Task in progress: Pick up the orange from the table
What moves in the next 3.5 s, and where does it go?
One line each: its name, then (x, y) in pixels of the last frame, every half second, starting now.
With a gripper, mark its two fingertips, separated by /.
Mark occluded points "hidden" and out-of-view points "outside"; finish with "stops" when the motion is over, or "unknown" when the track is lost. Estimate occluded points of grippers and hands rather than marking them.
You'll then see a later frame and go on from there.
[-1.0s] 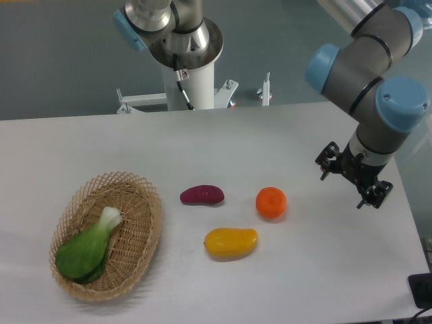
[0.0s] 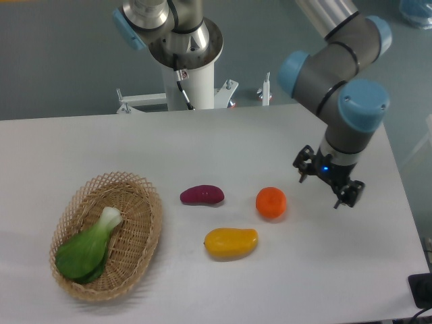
orange: (271, 203) (271, 203) (271, 203) (271, 203) (277, 206) (295, 210) (312, 215) (325, 215)
gripper: (336, 205)/(304, 181) (297, 197)/(269, 174) (281, 204)/(253, 182) (283, 210)/(256, 189) (284, 211)/(266, 198) (306, 213)/(288, 203) (325, 219)/(307, 210) (334, 219)/(315, 209)

